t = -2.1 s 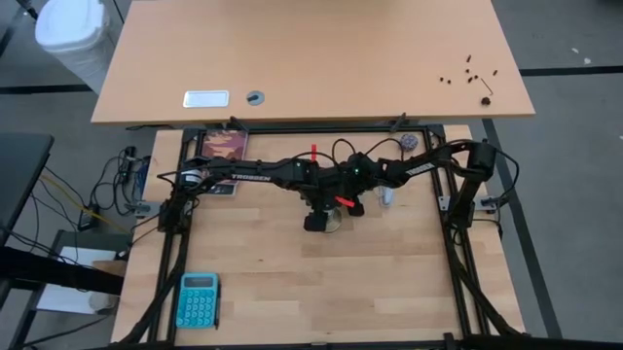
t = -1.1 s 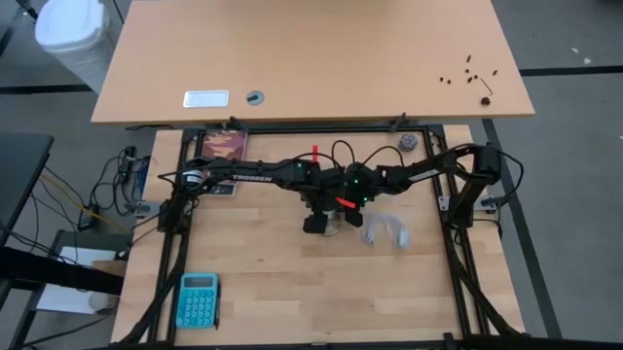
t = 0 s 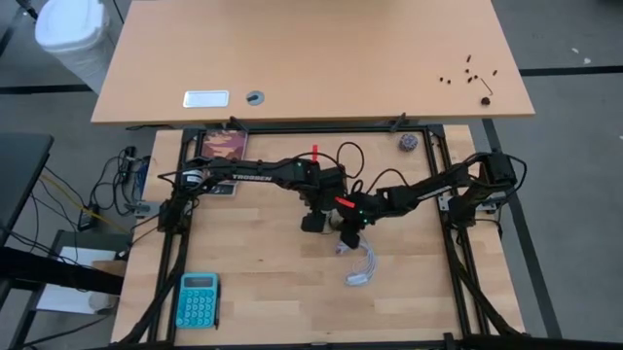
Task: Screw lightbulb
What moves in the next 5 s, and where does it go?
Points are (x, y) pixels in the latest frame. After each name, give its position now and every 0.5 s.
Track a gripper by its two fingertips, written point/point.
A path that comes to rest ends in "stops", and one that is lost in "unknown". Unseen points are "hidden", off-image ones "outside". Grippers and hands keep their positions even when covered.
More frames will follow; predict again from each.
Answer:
white power cord with switch: (360, 260) (360, 259) (360, 259) (363, 257) (367, 255) (370, 254) (372, 260) stops
robot's right gripper: (337, 230)/(337, 229) (345, 226)/(348, 218) (348, 213)/(351, 205) (339, 215)/(341, 206) (341, 213)/(342, 212) (343, 227)/(343, 227) (339, 227)/(339, 225) (343, 223)/(346, 213) (344, 218)/(347, 210) (345, 221)/(348, 212) (343, 222)/(344, 220)

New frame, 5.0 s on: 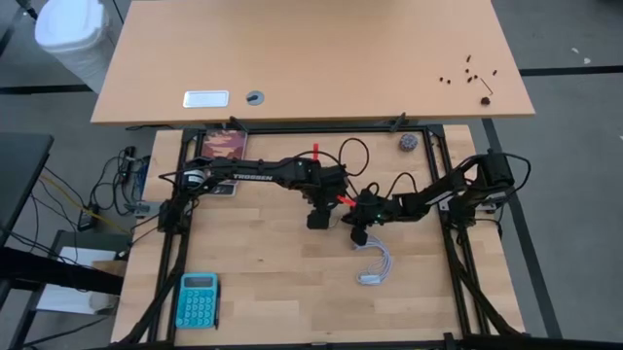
white power cord with switch: (374, 261) (375, 263) (374, 266) (374, 269) (374, 271) (374, 271) (374, 272) (375, 273) (376, 274) (372, 274) (367, 273)
robot's right gripper: (343, 222)/(344, 220) (334, 232)/(334, 232) (332, 239)/(332, 232) (331, 229)/(334, 218) (347, 231)/(348, 219) (342, 212)/(341, 201) (341, 215)/(337, 204) (333, 220)/(328, 209) (329, 223)/(323, 210) (323, 217)/(320, 208) (318, 212)/(319, 203)

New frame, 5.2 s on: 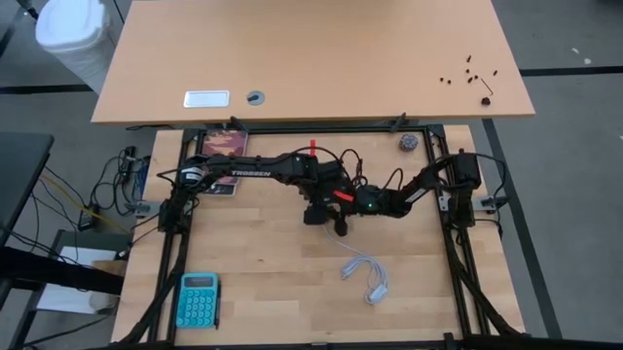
robot's right gripper: (318, 208)/(320, 199) (317, 208)/(322, 198) (318, 220)/(324, 204) (325, 219)/(329, 199) (337, 217)/(334, 199) (332, 207)/(328, 189) (327, 214)/(320, 197) (322, 217)/(316, 206) (318, 214)/(315, 204) (321, 214)/(321, 204) (320, 216)/(324, 206)

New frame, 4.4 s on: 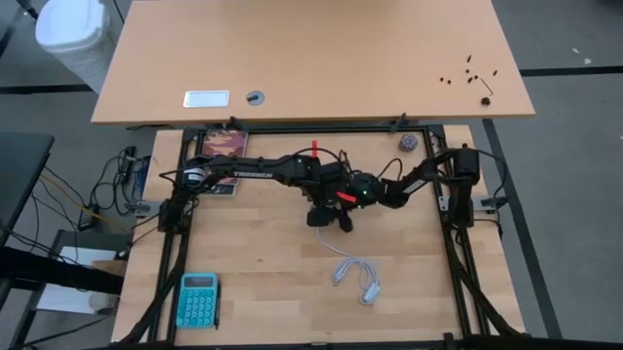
white power cord with switch: (357, 274) (355, 275) (353, 275) (352, 275) (348, 275) (344, 274) (344, 274) (343, 274) (340, 275) stops
robot's right gripper: (320, 213)/(319, 204) (320, 217)/(323, 206) (320, 224)/(323, 210) (331, 227)/(330, 207) (344, 244)/(338, 225) (340, 220)/(340, 199) (331, 216)/(326, 199) (327, 216)/(319, 201) (323, 215)/(319, 206) (319, 218)/(317, 209) (329, 225)/(326, 209)

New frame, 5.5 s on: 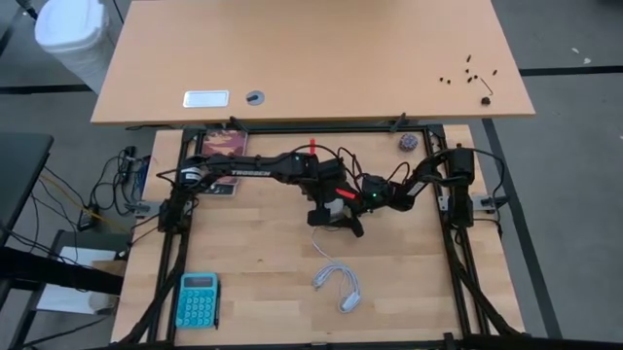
robot's left gripper: (330, 195)/(329, 215) (322, 195)/(321, 215) (318, 192)/(319, 212) (316, 179)/(320, 201) (323, 178)/(327, 200) (311, 203)/(316, 226) (315, 204)/(325, 221) (315, 210)/(326, 225) (323, 205)/(333, 221) stops
robot's right gripper: (329, 225)/(326, 209) (329, 224)/(326, 208) (340, 219)/(338, 203) (348, 216)/(347, 201) (358, 218)/(363, 203) (361, 207)/(366, 191) (362, 200)/(361, 181) (348, 202)/(347, 184) (348, 207)/(345, 189) stops

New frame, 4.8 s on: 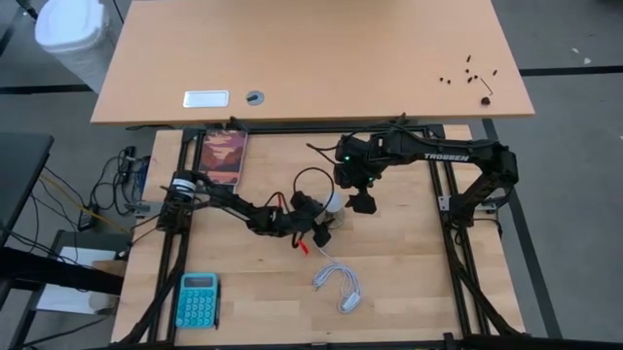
robot's right gripper: (347, 208)/(343, 190) (347, 208)/(344, 190) (346, 211)/(342, 193) (344, 212)/(339, 193) (345, 209)/(339, 189) (340, 211)/(333, 189) (334, 213)/(327, 192) (338, 206)/(333, 184) (343, 206)/(338, 185) stops

